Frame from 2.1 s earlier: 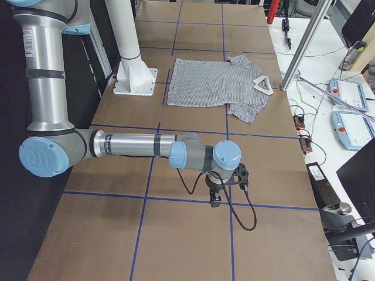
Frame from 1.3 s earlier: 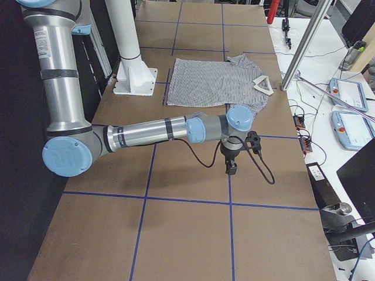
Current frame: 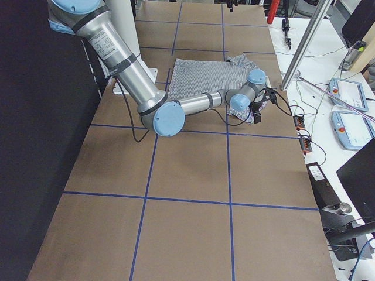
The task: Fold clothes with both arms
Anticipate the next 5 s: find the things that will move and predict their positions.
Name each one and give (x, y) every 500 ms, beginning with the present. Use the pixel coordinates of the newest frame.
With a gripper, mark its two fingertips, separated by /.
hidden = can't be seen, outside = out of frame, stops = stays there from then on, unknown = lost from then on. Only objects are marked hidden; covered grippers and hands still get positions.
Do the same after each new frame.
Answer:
robot's left gripper: (236, 7)/(232, 13) (238, 7)/(234, 13) (238, 7)/(235, 12) (239, 7)/(235, 12) (239, 7)/(235, 13) (239, 7)/(236, 13) (239, 7)/(236, 13) (239, 7)/(236, 13) (239, 11)/(236, 16) (237, 32)/(237, 38) (240, 46)/(243, 52)
robot's right gripper: (251, 111)/(255, 123) (250, 113)/(255, 124) (249, 116)/(254, 127) (249, 118)/(253, 126) (250, 121)/(251, 123) (247, 110)/(248, 110) (244, 92)/(245, 92) (246, 89)/(246, 90) (245, 84)/(248, 92) (238, 75)/(238, 86) (234, 77)/(233, 89)

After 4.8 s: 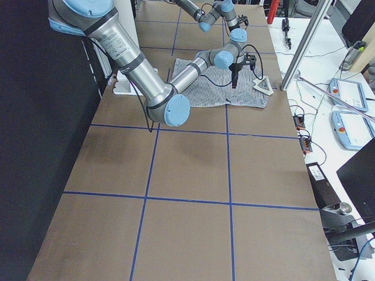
robot's left gripper: (238, 41)/(240, 47) (242, 50)/(244, 56) (243, 51)/(245, 57) (243, 52)/(245, 58) (243, 53)/(244, 58) (244, 57)/(244, 57) (247, 56)/(247, 56) (242, 65)/(242, 65) (242, 72)/(242, 72) (246, 70)/(247, 71) (246, 68)/(248, 72)
robot's right gripper: (234, 77)/(234, 88) (235, 79)/(234, 90) (238, 86)/(238, 98) (239, 87)/(239, 99) (239, 88)/(239, 100) (239, 87)/(239, 99) (239, 89)/(239, 101) (238, 92)/(238, 104) (237, 94)/(238, 106) stops

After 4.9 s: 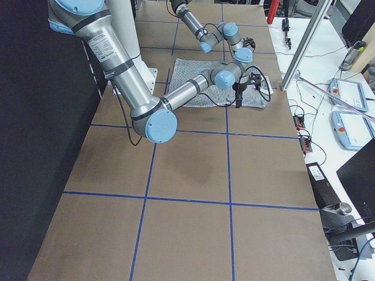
robot's left gripper: (246, 69)/(248, 72) (237, 61)/(239, 66) (224, 47)/(223, 53) (215, 41)/(214, 46) (215, 41)/(213, 46) (215, 41)/(213, 46) (215, 41)/(213, 46) (215, 42)/(214, 47) (203, 47)/(204, 52) (184, 54)/(186, 59) (177, 57)/(179, 63)
robot's right gripper: (237, 95)/(237, 107) (231, 95)/(232, 107) (206, 93)/(204, 105) (181, 91)/(177, 101) (175, 97)/(170, 107) (173, 99)/(168, 109) (171, 103)/(169, 106) (170, 102)/(170, 102) (171, 99)/(171, 99) stops

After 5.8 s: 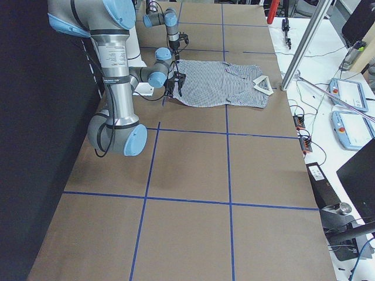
striped polo shirt: (218, 84) (218, 84) (212, 84) (205, 83) (200, 83) (206, 84) (212, 85) (216, 85) (220, 85) stops
robot's left gripper: (177, 60)/(178, 64) (177, 61)/(177, 61) (175, 57)/(175, 57) (163, 50)/(163, 50) (158, 45)/(158, 46) (177, 44)/(177, 45) (202, 45)/(202, 45) (217, 49)/(217, 49) (230, 54)/(230, 54) (233, 57)/(233, 57) (234, 57)/(234, 57)
robot's right gripper: (172, 97)/(172, 97) (172, 97)/(172, 97) (170, 95)/(170, 95) (154, 93)/(154, 93) (157, 91)/(157, 92) (182, 93)/(182, 93) (209, 95)/(209, 95) (232, 98)/(232, 98) (243, 101)/(243, 101) (246, 103)/(246, 103) (246, 102)/(246, 102)

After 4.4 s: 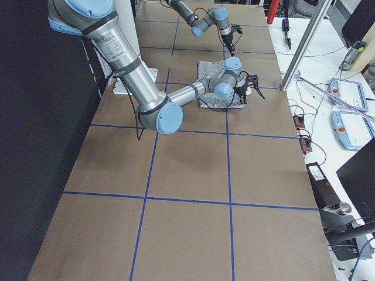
striped polo shirt: (223, 85) (223, 85) (223, 85) (223, 85) (223, 86) (223, 86) (223, 86) (223, 86) (223, 86) (221, 87) (209, 89)
robot's left gripper: (232, 56)/(233, 56) (234, 57)/(234, 57) (234, 57)/(234, 57) (232, 52)/(236, 57) (229, 48)/(233, 52) stops
robot's right gripper: (245, 103)/(246, 103) (246, 102)/(246, 102) (246, 102)/(246, 103) (243, 94)/(243, 105) (223, 94)/(221, 106) (209, 96)/(207, 108) (205, 97)/(202, 108) (204, 98)/(201, 108) (202, 104)/(202, 107) (201, 104)/(200, 104) (182, 97)/(182, 98)

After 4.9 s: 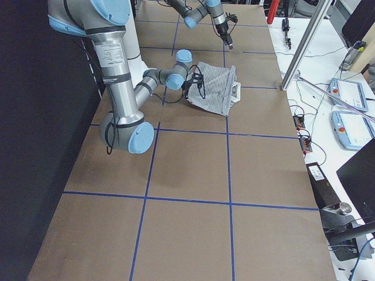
striped polo shirt: (213, 88) (190, 95) (184, 97) (180, 98) (178, 100) (178, 100) (178, 100) (178, 100) (179, 98) (181, 97) (182, 96)
robot's left gripper: (227, 46)/(231, 50) (224, 49)/(228, 52) (219, 51)/(223, 55) (197, 56)/(202, 61) (176, 66)/(181, 72) (173, 67)/(178, 74) (174, 68)/(179, 74) (175, 69)/(179, 75) (177, 71)/(178, 73) (183, 69)/(183, 69) (200, 64)/(200, 65)
robot's right gripper: (187, 98)/(187, 99) (158, 99)/(158, 100) (146, 101)/(145, 104) (162, 83)/(158, 94) (176, 75)/(172, 87) (179, 73)/(174, 85) (179, 72)/(175, 85) (179, 72)/(175, 84) (179, 72)/(175, 84) (180, 73)/(176, 85) (182, 75)/(177, 87)

